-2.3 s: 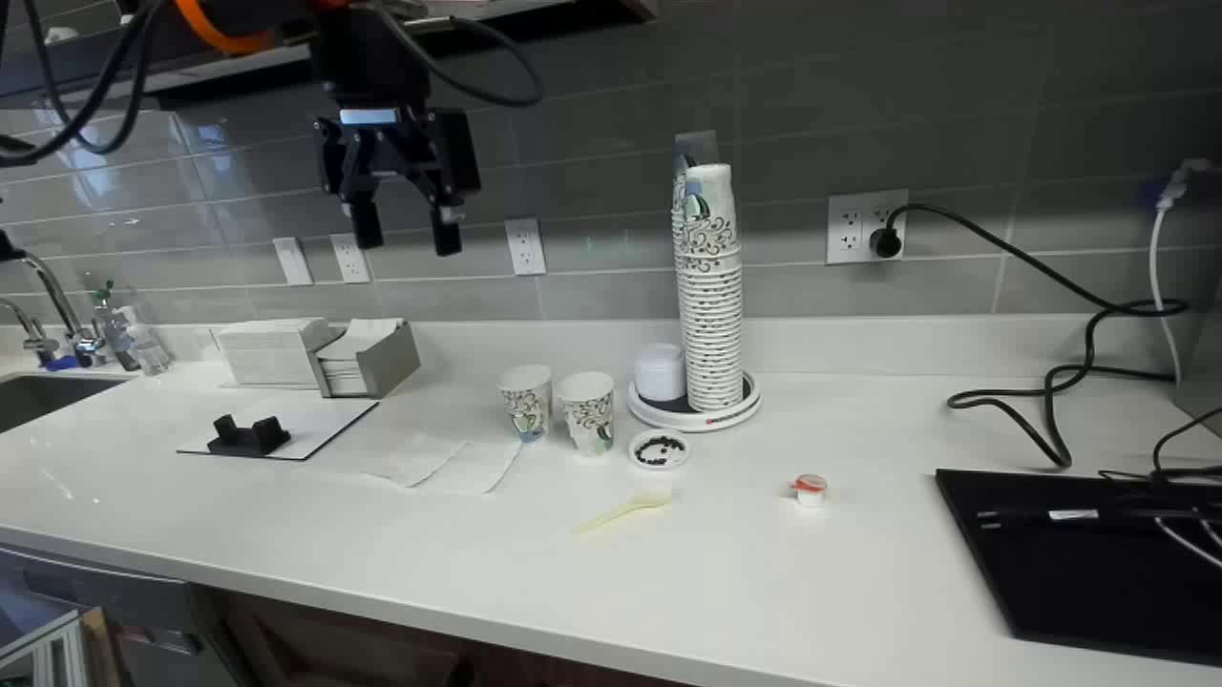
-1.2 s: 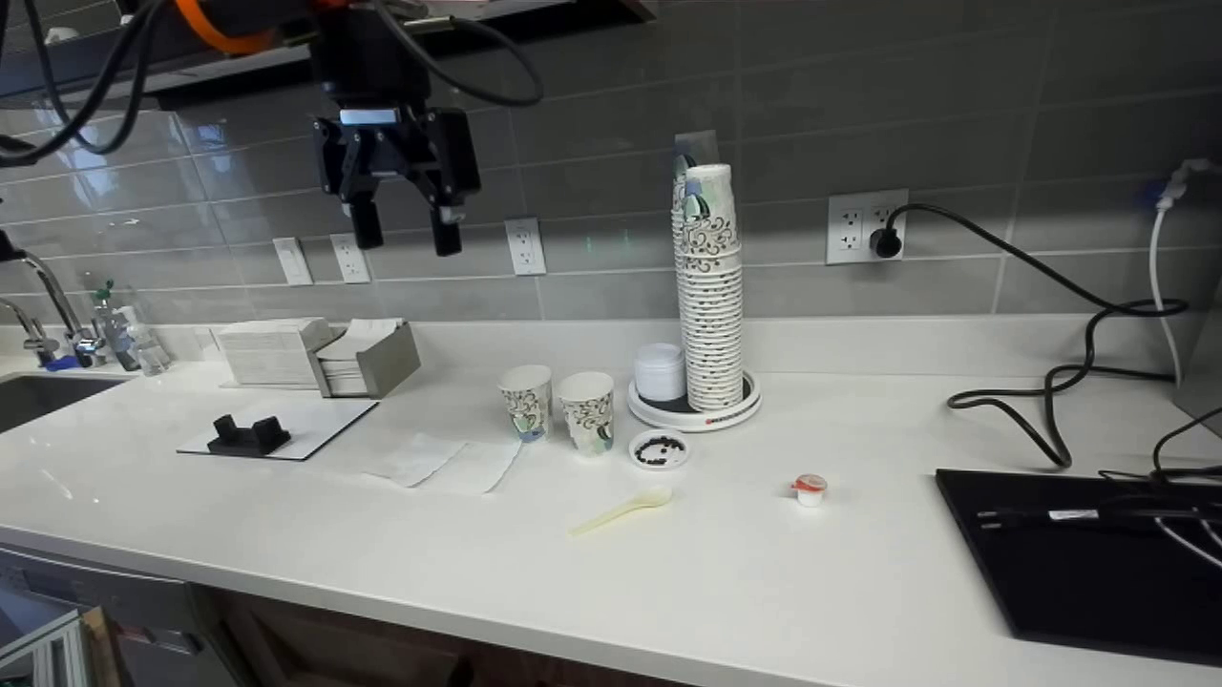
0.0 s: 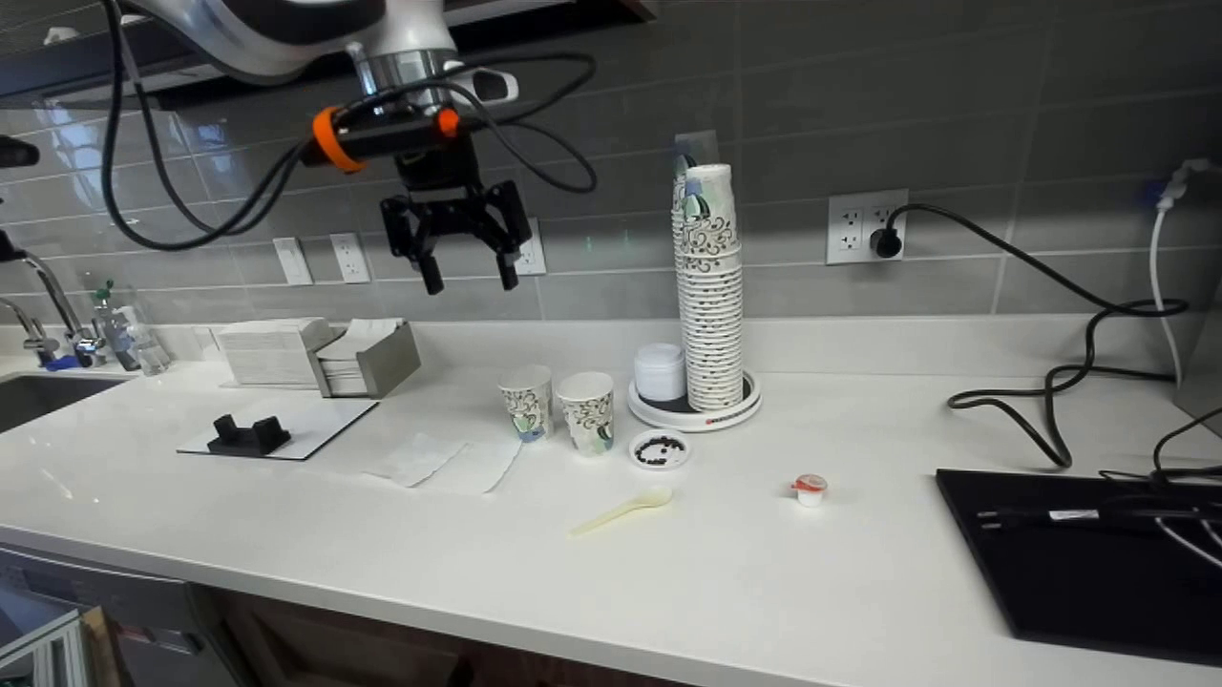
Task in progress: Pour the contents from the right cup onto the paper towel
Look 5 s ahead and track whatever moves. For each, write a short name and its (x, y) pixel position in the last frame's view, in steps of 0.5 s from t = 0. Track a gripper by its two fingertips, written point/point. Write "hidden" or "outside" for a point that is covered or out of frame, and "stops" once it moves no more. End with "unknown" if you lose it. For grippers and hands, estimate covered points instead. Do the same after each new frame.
patterned paper cup: (588, 414) (588, 414) (588, 414) (588, 414) (588, 414) (588, 414) (588, 415) (588, 415) (588, 396) (576, 365) (547, 340)
gripper: (512, 287)/(443, 292) (546, 346)/(475, 358) (569, 353)/(505, 373) (569, 354)/(506, 374) (572, 375)/(516, 397) (580, 392)/(538, 412) (573, 405)/(558, 412) (566, 407)/(564, 408) (566, 391)/(565, 392) (555, 357)/(553, 358) (532, 323)/(529, 324)

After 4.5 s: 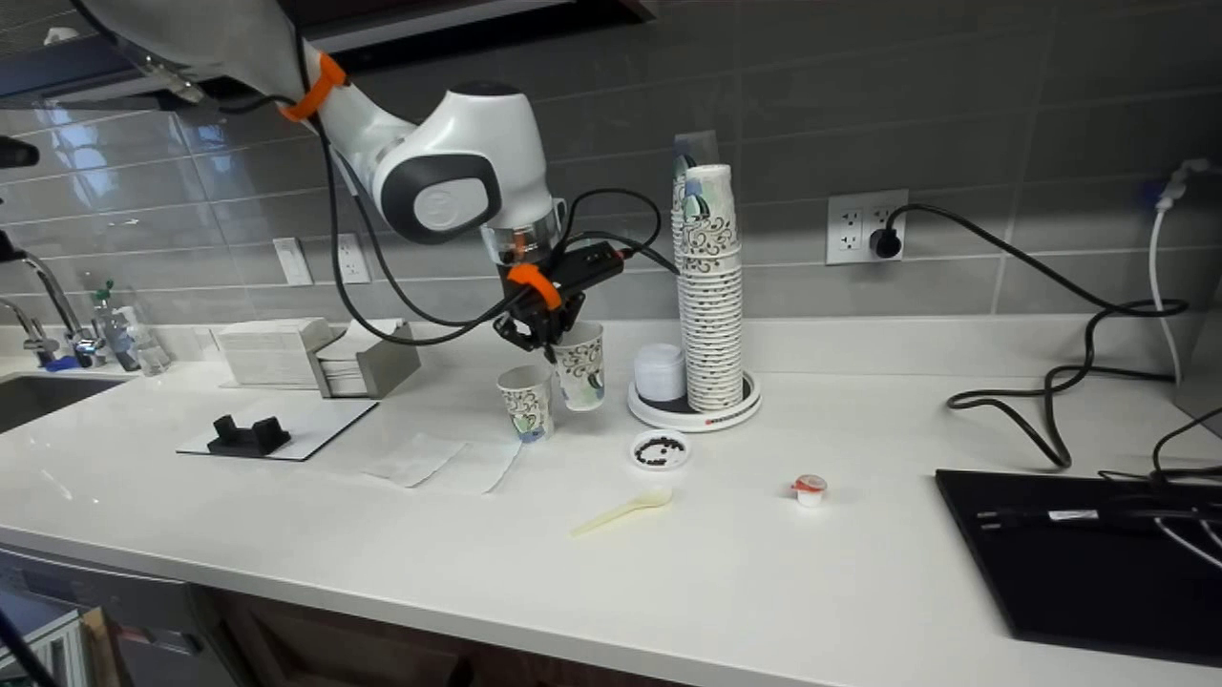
patterned paper cup: (578, 366) (549, 342) (519, 317) (452, 333) (384, 349) (396, 364) (407, 377) (412, 381) (414, 386) (411, 397) (405, 403)
gripper: (555, 360)/(553, 361) (534, 324)/(532, 325) (495, 318)/(493, 319) (431, 332)/(429, 334) (361, 345)/(358, 346) (350, 344)/(347, 344) (393, 360)/(390, 359) (405, 359)/(403, 358) (411, 363)/(409, 362) (399, 387)/(397, 386) (401, 391)/(399, 390)

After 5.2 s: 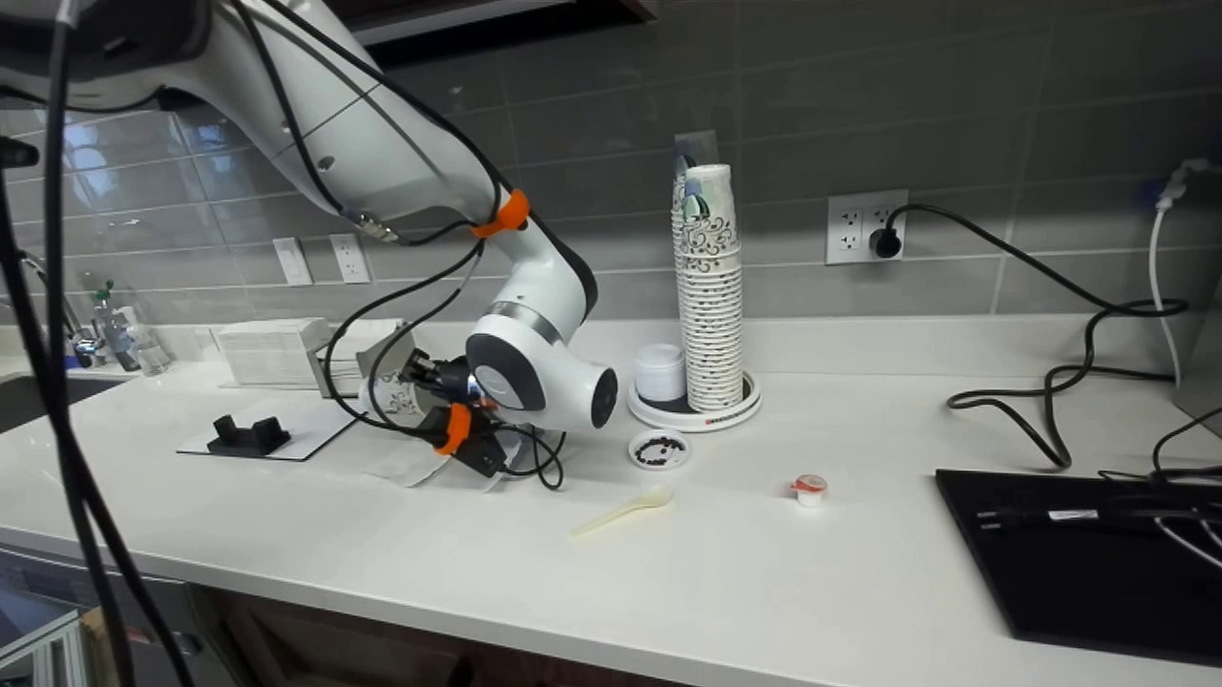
patterned paper cup: (403, 397) (399, 379) (391, 370) (386, 368) (387, 369) (388, 370) (391, 370) (395, 368) (399, 365) (413, 369) (436, 369)
gripper: (402, 381)/(401, 380) (399, 366)/(398, 365) (396, 357)/(395, 356) (393, 356)/(392, 354) (397, 356)/(395, 354) (397, 356)/(395, 354) (395, 357)/(394, 356) (388, 358)/(386, 356) (384, 352)/(382, 350) (398, 344)/(396, 343) (405, 344)/(403, 343)

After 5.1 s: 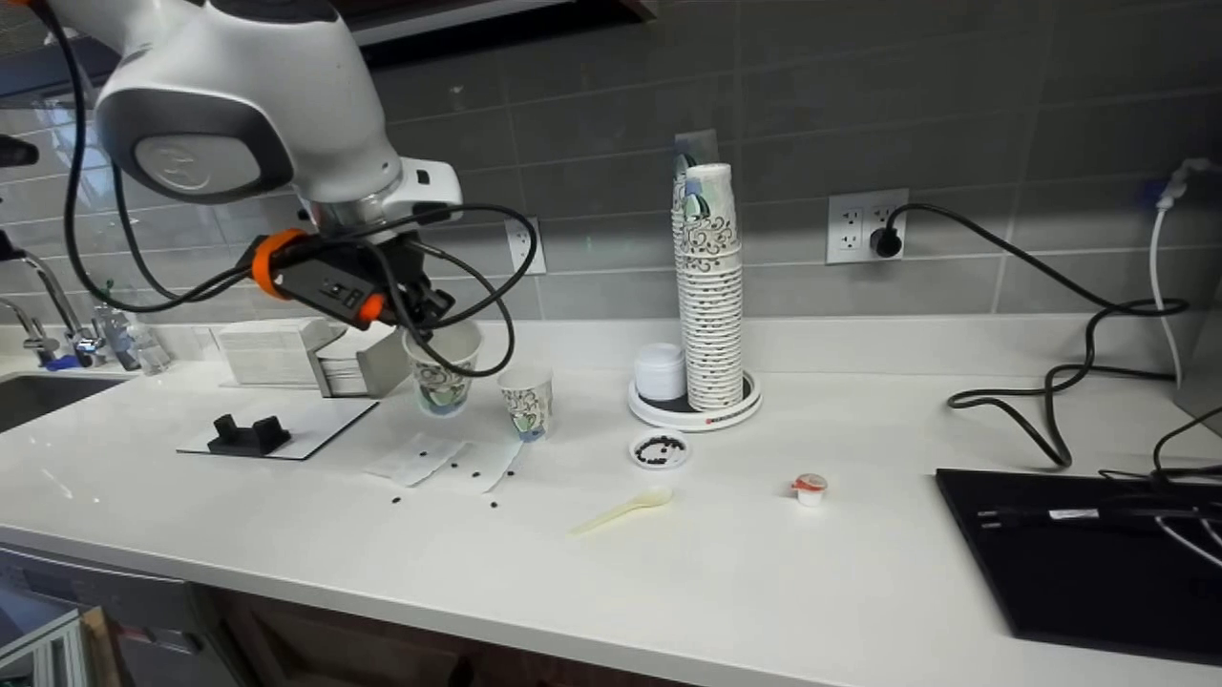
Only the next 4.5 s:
patterned paper cup: (443, 368) (524, 395) (557, 401) (557, 385) (570, 395) (584, 407) (591, 412) stops
gripper: (424, 343)/(422, 342) (505, 366)/(503, 366) (537, 376)/(535, 376) (538, 361)/(536, 361) (554, 377)/(552, 377) (567, 389)/(565, 389) (578, 393)/(576, 393) (588, 389)/(565, 387) (583, 361)/(535, 358) (493, 388)/(441, 379)

